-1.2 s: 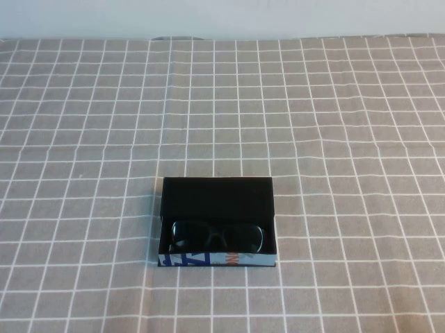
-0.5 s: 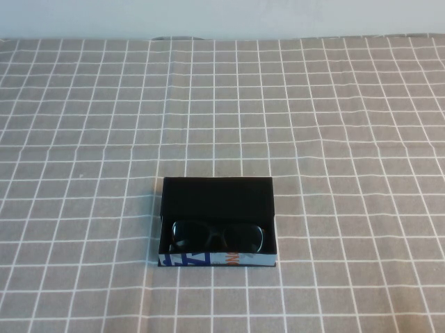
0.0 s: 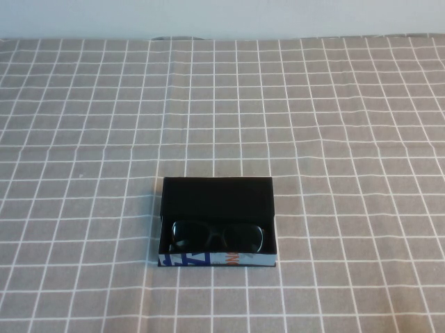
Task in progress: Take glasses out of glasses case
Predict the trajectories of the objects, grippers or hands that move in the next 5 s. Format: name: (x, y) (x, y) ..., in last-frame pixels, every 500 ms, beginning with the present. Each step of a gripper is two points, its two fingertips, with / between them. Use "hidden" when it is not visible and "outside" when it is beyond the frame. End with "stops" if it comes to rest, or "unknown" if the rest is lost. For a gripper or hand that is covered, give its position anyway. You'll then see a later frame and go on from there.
black-framed glasses: (218, 237) (218, 237) (218, 237) (218, 239) (219, 244) (220, 246) (220, 246) (220, 246) (220, 245) (220, 236) (252, 202)
black glasses case with printed front: (218, 222) (218, 222) (218, 222) (218, 224) (219, 229) (220, 231) (220, 231) (220, 231) (220, 231) (221, 230) (220, 223)
robot's right gripper: outside outside (440, 284)/(440, 284) (338, 228)/(338, 228) (222, 254)/(225, 244) (221, 244)/(223, 227) (218, 239)/(220, 222) (220, 249)/(222, 231) (220, 251)/(222, 233) (220, 250)/(222, 236) (218, 221)/(219, 216)

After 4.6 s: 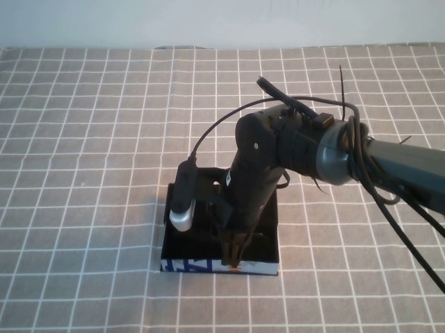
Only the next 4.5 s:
black-framed glasses: (220, 234) (260, 194) (328, 210) (361, 237) stops
black glasses case with printed front: (221, 230) (220, 222) stops
robot's right gripper: (220, 246)/(221, 238) (223, 201)/(225, 196) (341, 211)/(346, 211) (354, 231)/(359, 232) (354, 222)/(377, 224) (419, 223)/(421, 223) outside outside outside outside

